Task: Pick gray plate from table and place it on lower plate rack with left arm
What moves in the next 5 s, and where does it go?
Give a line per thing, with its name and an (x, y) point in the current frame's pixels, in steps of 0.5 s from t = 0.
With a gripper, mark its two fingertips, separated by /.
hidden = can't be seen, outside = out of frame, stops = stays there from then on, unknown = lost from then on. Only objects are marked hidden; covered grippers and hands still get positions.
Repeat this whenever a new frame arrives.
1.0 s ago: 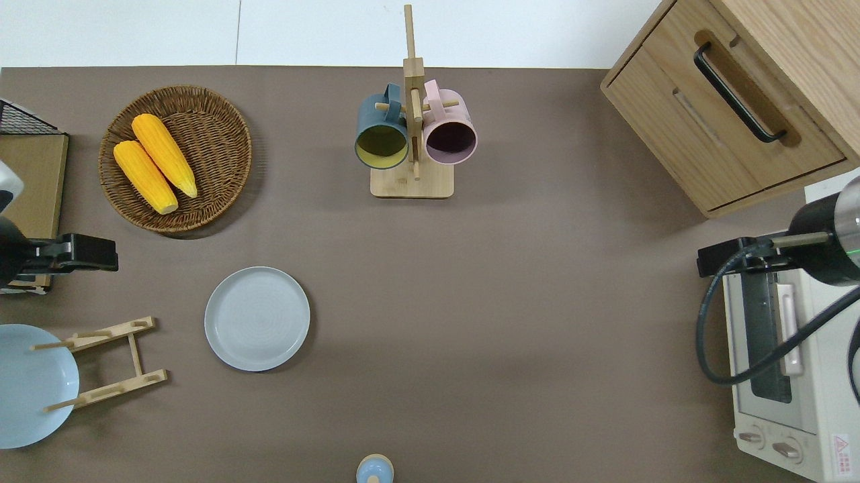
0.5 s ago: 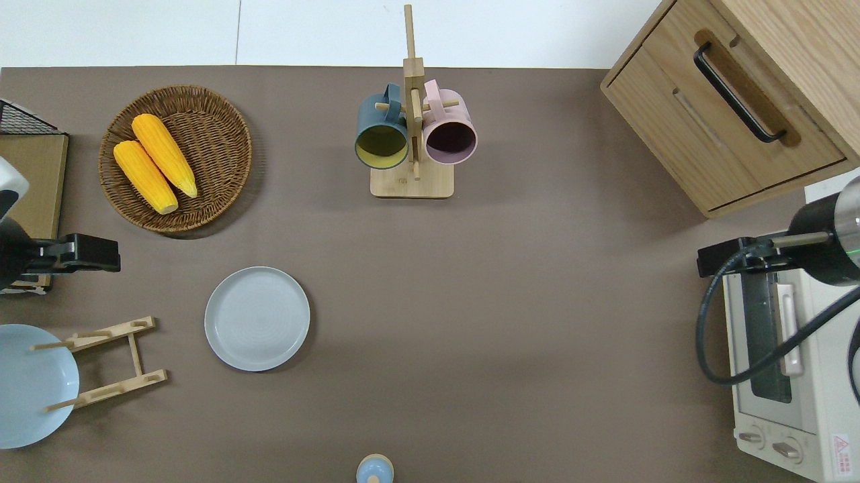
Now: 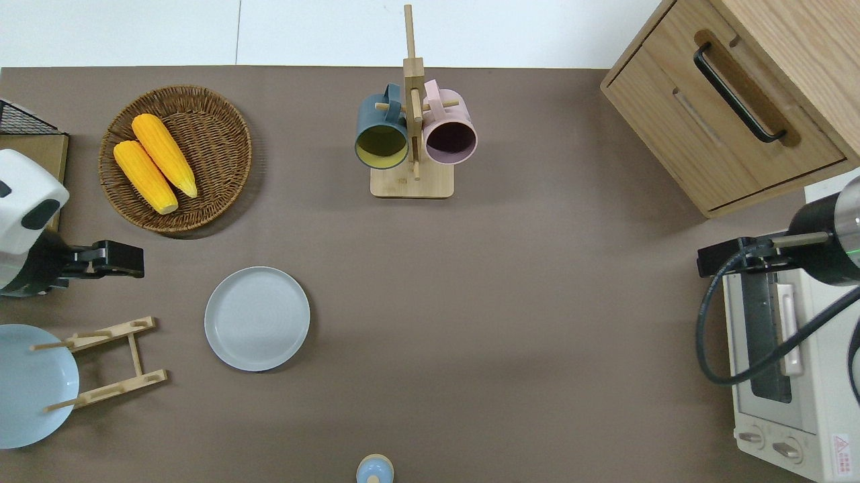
gray plate: (257, 318) (257, 318) (257, 318) (257, 318) (257, 317) (256, 319) (255, 322) (239, 330) (193, 341) (130, 356) (76, 367)
robot's left gripper: (141, 271)/(70, 280) (192, 285)/(134, 293) (221, 308)/(170, 316) (230, 321)/(183, 329) (215, 326)/(207, 327) (213, 326)/(212, 326) (211, 330)/(210, 330) (191, 338)/(189, 339) (130, 349)/(128, 350) (63, 361)/(61, 361) (5, 369)/(2, 369)

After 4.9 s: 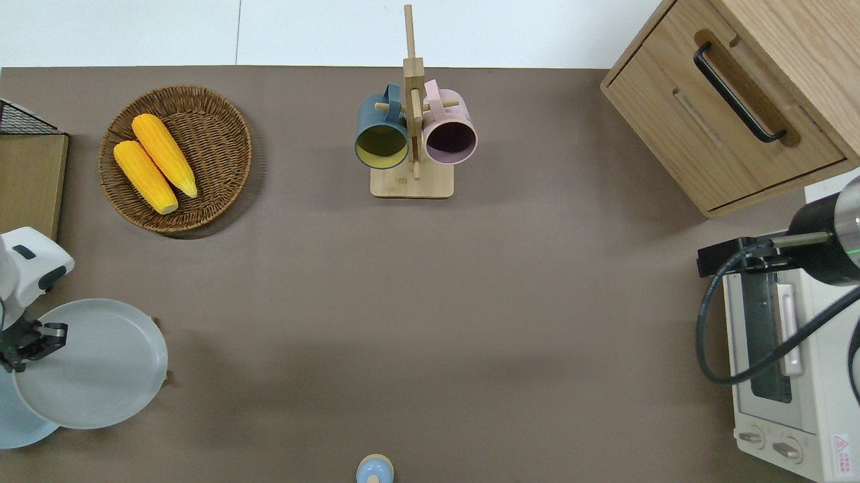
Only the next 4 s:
gray plate: (90, 364) (38, 375) (45, 371) (60, 366) (79, 363) (90, 362) stops
robot's left gripper: (20, 366)/(17, 367) outside outside outside (20, 367)/(17, 368) (30, 368)/(26, 368) (58, 364)/(3, 370) (89, 341)/(6, 341) (162, 282)/(94, 289)

